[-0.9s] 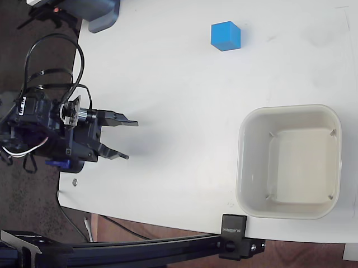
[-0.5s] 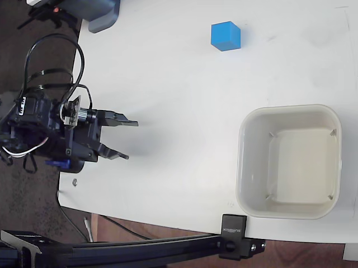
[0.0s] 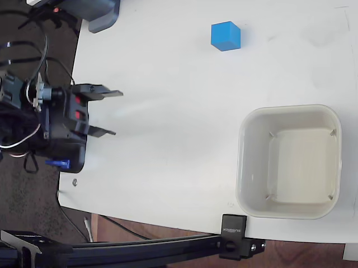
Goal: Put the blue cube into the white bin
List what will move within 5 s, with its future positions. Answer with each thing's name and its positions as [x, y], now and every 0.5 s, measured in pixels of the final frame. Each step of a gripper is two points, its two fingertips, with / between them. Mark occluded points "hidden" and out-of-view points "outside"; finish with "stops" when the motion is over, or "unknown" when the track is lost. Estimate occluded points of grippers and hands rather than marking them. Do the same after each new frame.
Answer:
blue cube: [226, 36] [226, 36] [226, 36] [226, 36] [226, 36] [226, 36] [226, 36] [227, 35] [221, 65] [225, 119] [262, 147]
black robot gripper: [123, 93]/[115, 133] [177, 37]/[168, 74] [212, 12]/[206, 45] [220, 10]/[214, 44] [225, 13]/[219, 46] [228, 17]/[223, 50] [228, 20]/[225, 49] [229, 21]/[228, 45] [224, 49]/[222, 78] [228, 98]/[226, 138] [264, 126]/[262, 166]

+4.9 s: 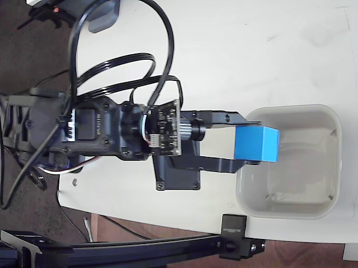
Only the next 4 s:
blue cube: [257, 143] [282, 159] [293, 151] stops
black robot gripper: [261, 123]/[260, 162] [280, 136]/[274, 182] [211, 113]/[193, 163] [169, 116]/[155, 157] [136, 118]/[125, 152] stops

